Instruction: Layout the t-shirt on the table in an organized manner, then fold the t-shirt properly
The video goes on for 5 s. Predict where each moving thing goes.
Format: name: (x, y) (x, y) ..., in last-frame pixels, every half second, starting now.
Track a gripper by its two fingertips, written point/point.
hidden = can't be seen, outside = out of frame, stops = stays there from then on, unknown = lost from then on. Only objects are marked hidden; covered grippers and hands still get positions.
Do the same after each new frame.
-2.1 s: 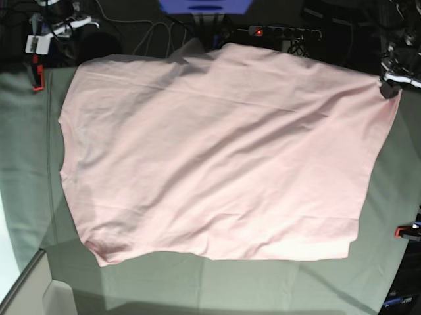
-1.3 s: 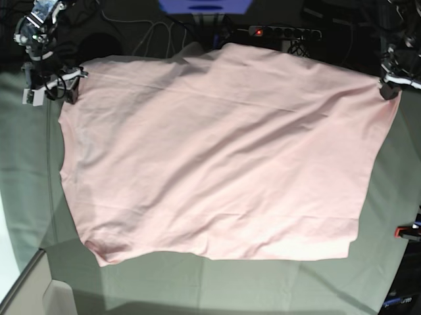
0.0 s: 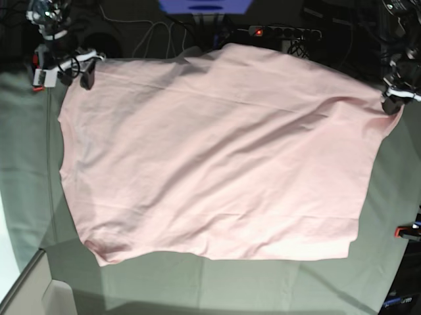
pink t-shirt: (222, 156) (222, 156) (217, 166) (207, 185) (207, 190) (206, 190) (206, 192) (207, 197) (192, 243) (161, 289) (158, 294)
robot's left gripper: (388, 110)/(388, 110) (388, 111)/(388, 111) (392, 131)/(391, 132) (386, 189)/(385, 190) (383, 186)/(382, 186) (382, 183)/(382, 184) (382, 184)/(382, 184) (378, 219)/(377, 219) outside outside outside
robot's right gripper: (89, 83)/(72, 79) (91, 80)/(75, 77) (80, 120)/(78, 120) (71, 194)/(69, 194) (83, 210)/(69, 210) (92, 152)/(71, 151) (112, 130)/(101, 130) (71, 177)/(70, 177) (38, 298)/(37, 298) outside outside

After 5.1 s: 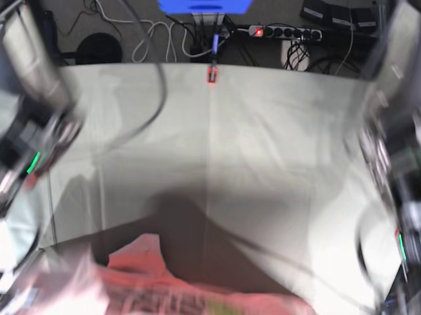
pink t-shirt: (158, 295) (203, 235) (200, 210) (203, 190) (210, 180) (210, 179) (210, 179) (210, 179) (211, 187) (209, 199) (207, 206)
robot's left gripper: outside (361, 202)/(360, 203) (365, 156)/(364, 156) (373, 136)/(372, 137) (389, 138)/(388, 138) (385, 141)/(385, 141) (382, 135)/(381, 136) (382, 134)/(381, 135) (382, 139)/(382, 139) (366, 173)/(365, 173) (372, 198)/(371, 198)
robot's right gripper: (13, 314)/(12, 313) (58, 194)/(57, 195) (30, 137)/(29, 136) (31, 107)/(29, 107) (32, 119)/(31, 119) (72, 90)/(58, 91) (104, 74)/(82, 76) (105, 69)/(104, 70) (68, 117)/(67, 117) (57, 149)/(56, 149) (60, 166)/(59, 166)

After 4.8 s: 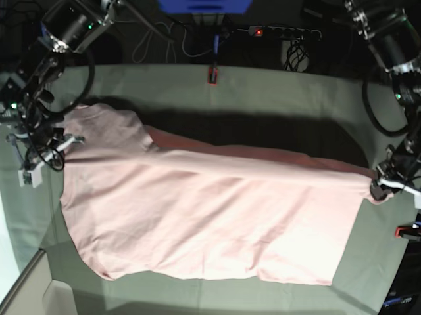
pink t-shirt: (207, 205) (207, 207) (207, 207) (207, 207) (207, 207) (207, 206) (207, 205) (207, 205) (207, 205) (211, 198) (216, 190)
robot's left gripper: (376, 194)/(376, 195) (366, 200)/(365, 200) (362, 198)/(356, 202) (385, 179)/(359, 194) (377, 159)/(358, 174) (359, 169)/(359, 169) (364, 168)/(363, 168) (364, 168)/(363, 168) (364, 168)/(363, 169) (364, 168)/(363, 168) (372, 132)/(372, 132)
robot's right gripper: (60, 158)/(59, 158) (72, 165)/(71, 165) (73, 169)/(72, 169) (59, 152)/(40, 149) (50, 119)/(31, 116) (66, 105)/(48, 102) (73, 116)/(56, 112) (71, 118)/(53, 114) (79, 116)/(62, 111) (74, 114)/(73, 114) (40, 95)/(39, 95)

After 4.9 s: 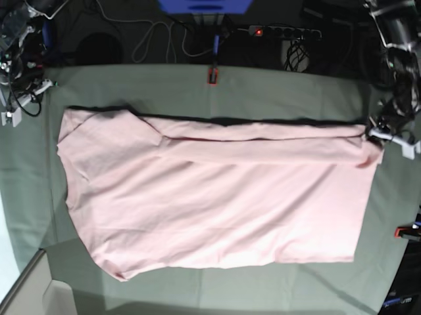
pink t-shirt: (216, 190) (217, 188) (217, 188) (217, 188) (215, 177) (212, 165) (211, 152) stops
robot's left gripper: (371, 137)/(371, 138) (373, 132)/(372, 133) (373, 134)/(373, 134) (374, 136)/(373, 136) (377, 140)/(376, 140) (382, 111)/(382, 111) (373, 92)/(373, 93) (372, 86)/(363, 93) (389, 84)/(379, 91) (382, 97)/(372, 104) (373, 89)/(364, 97)
robot's right gripper: (40, 97)/(39, 97) (71, 100)/(60, 100) (75, 119)/(58, 118) (72, 108)/(69, 108) (57, 111)/(55, 111) (46, 86)/(45, 86) (58, 66)/(57, 66) (49, 67)/(39, 67) (40, 71)/(30, 69) (40, 71)/(30, 69) (47, 68)/(34, 66)

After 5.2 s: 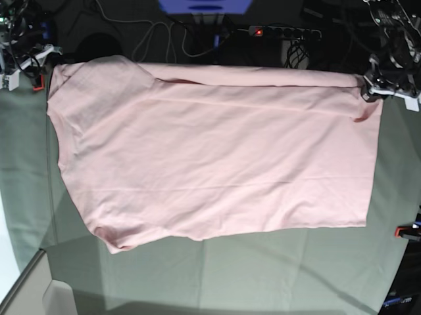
robot's left gripper: (371, 94)/(366, 98) (371, 104)/(371, 105) (374, 109)/(374, 109) (375, 108)/(374, 108) (375, 107)/(374, 108) (375, 108)/(374, 108) (375, 109)/(374, 109) (375, 109)/(374, 109) (375, 109)/(374, 109) (375, 109)/(374, 109) (378, 113)/(378, 113)
robot's right gripper: (47, 69)/(34, 66) (59, 86)/(45, 85) (61, 100)/(47, 98) (59, 94)/(46, 92) (53, 94)/(52, 94) (46, 106)/(46, 106) (60, 103)/(57, 102) (71, 97)/(56, 95) (72, 93)/(69, 93) (58, 111)/(56, 111) (71, 103)/(70, 103)

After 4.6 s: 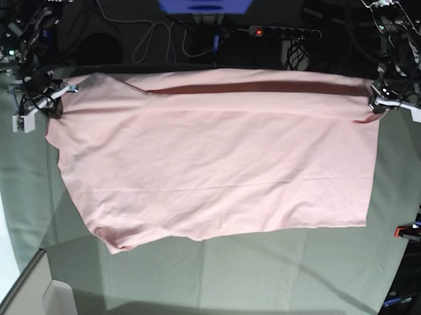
robot's left gripper: (375, 109)/(375, 109) (378, 113)/(378, 113) (379, 116)/(378, 116) (379, 116)/(378, 116) (382, 125)/(381, 126) (386, 139)/(385, 140) (383, 152)/(382, 152) (381, 158)/(381, 159) (389, 147)/(379, 159) (389, 133)/(377, 146) (386, 118)/(374, 131)
robot's right gripper: (59, 113)/(57, 113) (70, 105)/(69, 104) (72, 112)/(61, 111) (71, 121)/(64, 120) (59, 143)/(58, 143) (64, 168)/(63, 168) (70, 168)/(69, 168) (66, 174)/(66, 174) (82, 175)/(68, 174) (76, 172)/(60, 171) (71, 154)/(55, 153)

